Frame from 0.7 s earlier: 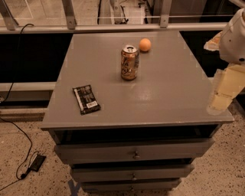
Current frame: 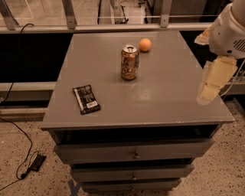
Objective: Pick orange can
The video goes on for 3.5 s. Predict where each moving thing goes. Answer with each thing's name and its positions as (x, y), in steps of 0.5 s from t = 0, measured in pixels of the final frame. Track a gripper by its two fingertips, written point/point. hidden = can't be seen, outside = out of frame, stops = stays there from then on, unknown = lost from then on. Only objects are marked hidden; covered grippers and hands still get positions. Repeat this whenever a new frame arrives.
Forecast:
orange soda can: (130, 63) (130, 63) (130, 63) (130, 63) (130, 63) (132, 61) (137, 49) (143, 39)
robot gripper: (201, 102)/(196, 41) (175, 87)/(176, 36) (149, 72)/(157, 31) (128, 63)/(140, 31) (119, 65)/(129, 40) (120, 59)/(126, 44) (127, 46)/(132, 33) (133, 34)/(138, 21)

